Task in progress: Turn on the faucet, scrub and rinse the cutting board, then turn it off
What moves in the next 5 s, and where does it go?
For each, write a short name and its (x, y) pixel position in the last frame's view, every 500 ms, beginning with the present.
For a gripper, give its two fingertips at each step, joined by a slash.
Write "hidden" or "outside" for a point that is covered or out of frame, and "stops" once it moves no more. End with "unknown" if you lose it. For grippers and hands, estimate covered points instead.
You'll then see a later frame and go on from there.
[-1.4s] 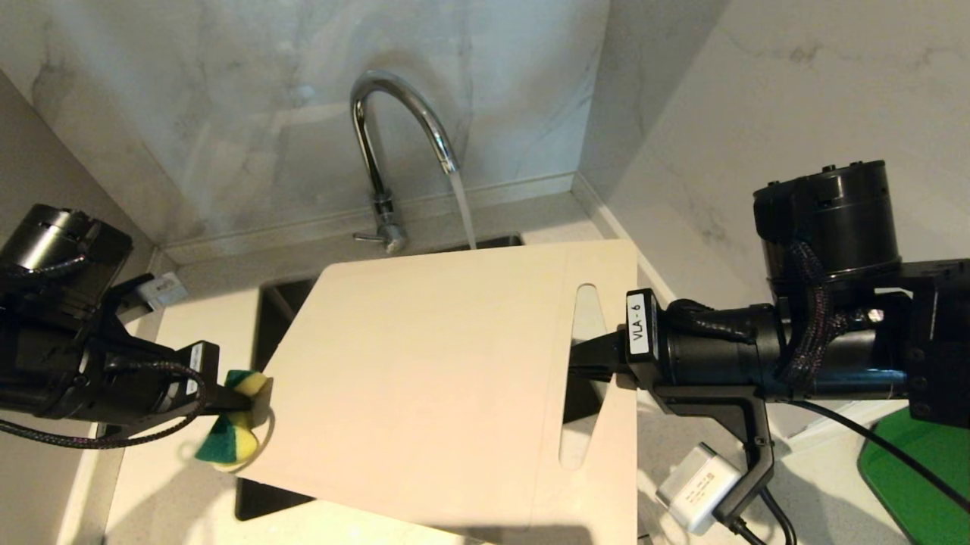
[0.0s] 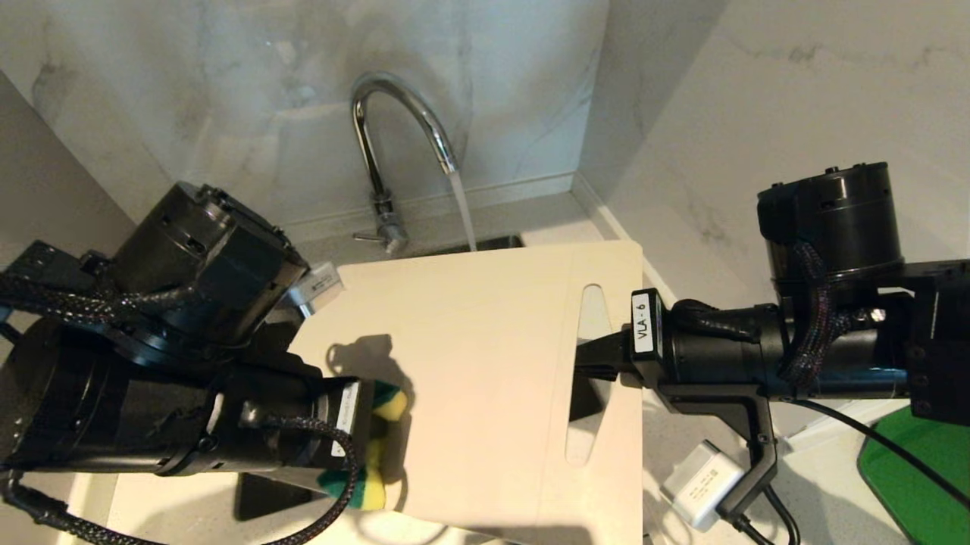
cream cutting board: (458, 389) (461, 390) (463, 391) (465, 393) (465, 394) (467, 396) (470, 399) (471, 399) (472, 401) (478, 417) (491, 449)
green and yellow sponge: (362, 445) (313, 436) (263, 427) (234, 402) (273, 357) (331, 357) (334, 378) (298, 390) (253, 352) (207, 281) (190, 255)
robot's left gripper: (370, 439)/(373, 439) (309, 445)/(311, 445) (239, 441)/(241, 441) (241, 398)/(243, 397) (272, 345)/(274, 344) (357, 359)/(358, 359) (335, 374)/(337, 374) (301, 396)/(303, 396) (254, 352)/(256, 351) (216, 269)/(218, 268) (202, 254)/(204, 253)
robot's right gripper: (561, 363)/(556, 359) (562, 365)/(557, 361) (566, 367)/(562, 363) (567, 368)/(563, 364) (567, 371)/(563, 367) (569, 373)/(565, 368) (571, 375)/(566, 371) (571, 375)/(567, 371) (571, 377)/(567, 373) (579, 387)/(574, 383) (608, 434)/(604, 428)

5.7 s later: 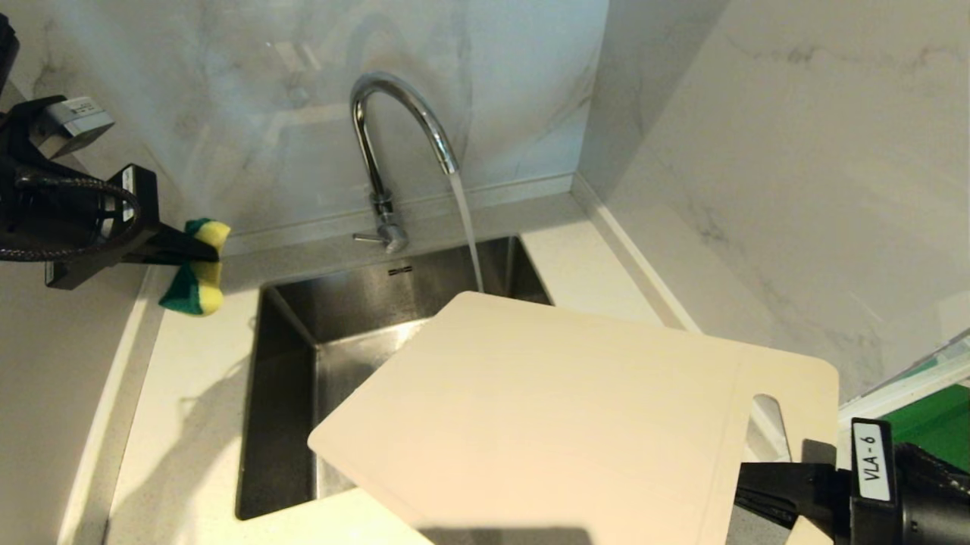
cream cutting board: (584, 448) (689, 439) (729, 456) (738, 467) (725, 455) (697, 453) (673, 455) (657, 455) (641, 454) (632, 455) (626, 455)
green and yellow sponge: (196, 266) (211, 274) (218, 276) (231, 277) (234, 278) (246, 279) (259, 281) (267, 282) (276, 284) (283, 286) (289, 289)
robot's left gripper: (208, 267)/(210, 266) (221, 275)/(223, 274) (228, 276)/(230, 276) (240, 277)/(242, 276) (242, 278)/(244, 277) (254, 279)/(256, 279) (270, 281)/(272, 280) (279, 283)/(281, 283) (282, 283)/(284, 283) (285, 284)/(287, 283) (295, 287)/(296, 286)
robot's right gripper: (706, 476)/(704, 469) (791, 480)/(790, 471) (815, 497)/(813, 488) (807, 504)/(804, 495) (801, 509)/(797, 499) (790, 536)/(784, 523) outside outside outside outside outside

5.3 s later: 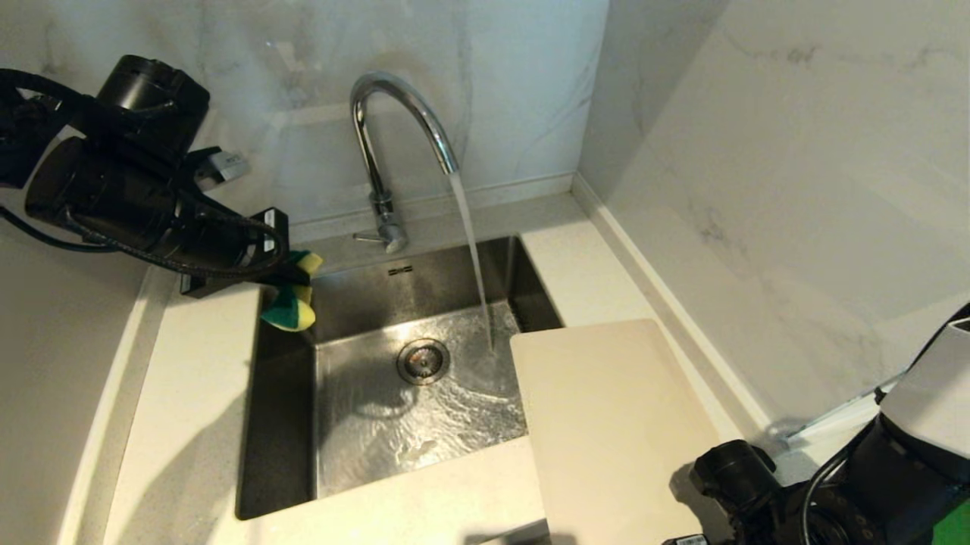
green and yellow sponge: (293, 291) (298, 291) (303, 291) (305, 291) (303, 290) (301, 287) (300, 284) (291, 278) (282, 272) stops
robot's left gripper: (299, 289)/(300, 288) (306, 287)/(308, 287) (309, 290)/(311, 289) (309, 290)/(311, 289) (309, 289)/(310, 288) (307, 285)/(309, 285) (309, 283)/(311, 282) (296, 277)/(298, 276) (291, 270)/(293, 269) stops
robot's right gripper: outside outside outside outside outside outside outside outside/(638, 515) outside/(649, 463) (659, 537)/(673, 445) (701, 464)/(702, 462)

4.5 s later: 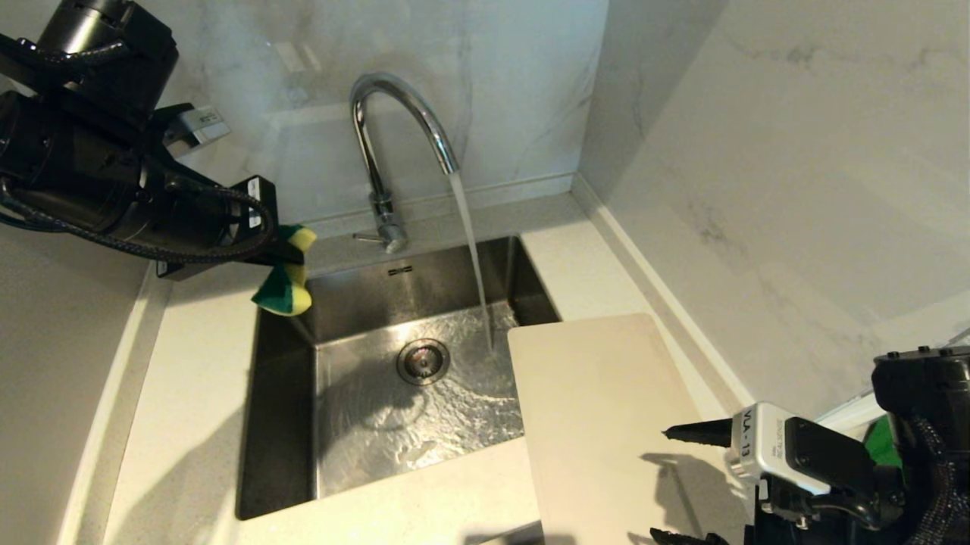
green and yellow sponge: (285, 269) (286, 269) (286, 269) (284, 269) (282, 268) (281, 268) (282, 271) (282, 275) (245, 307) (219, 334) (200, 356)
robot's left gripper: (291, 268)/(294, 267) (292, 268)/(294, 267) (293, 267)/(295, 266) (289, 263)/(291, 263) (290, 267)/(292, 266) (288, 266)/(290, 265) (288, 268)/(290, 267) (288, 272)/(290, 271) (248, 299)/(250, 299) (221, 344)/(223, 343) (206, 357)/(207, 356)
robot's right gripper: (658, 541)/(672, 442) (697, 467)/(698, 464) (808, 380)/(810, 379) outside outside outside outside outside stops

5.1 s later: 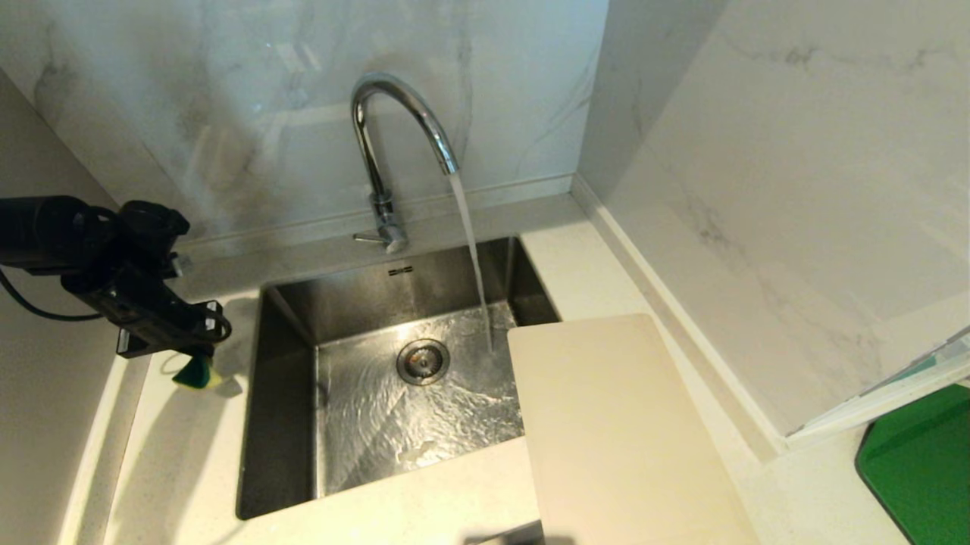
robot's left gripper: (205, 359)/(206, 358) (205, 371)/(207, 371) (203, 374)/(204, 374) (183, 376)/(214, 368) (158, 356)/(216, 339) (199, 310)/(247, 282) (300, 243)/(302, 241) (339, 210)/(340, 209) (374, 215)/(375, 215) (382, 235)/(382, 234) (390, 242)/(391, 242)

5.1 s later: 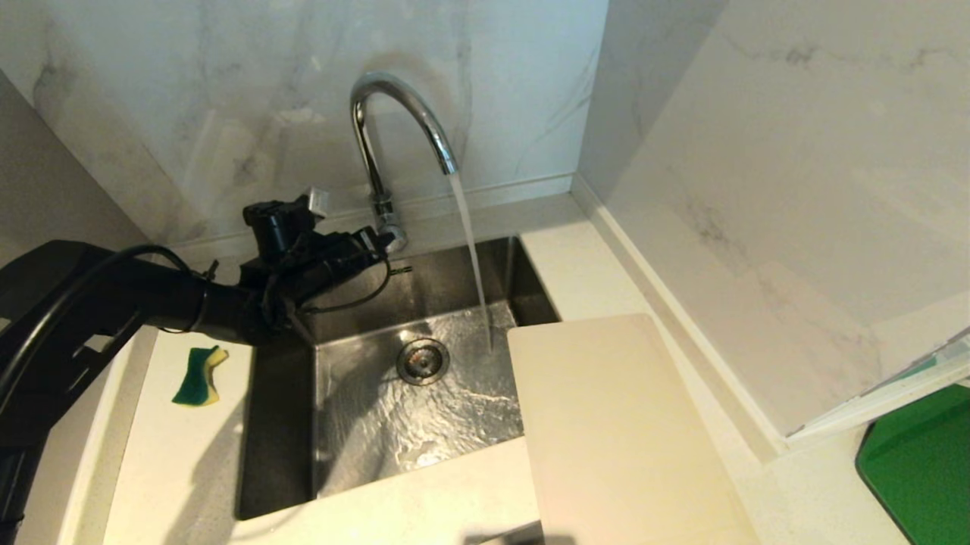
robot's left gripper: (389, 240)/(389, 239) (384, 233)/(385, 232) (374, 229)/(375, 228) (364, 228)/(364, 227) (368, 230)/(368, 229) (387, 229)/(388, 229) (306, 199)/(307, 199) (193, 194)/(194, 194) (53, 196)/(55, 195) outside/(0, 216) (8, 280)/(9, 280)

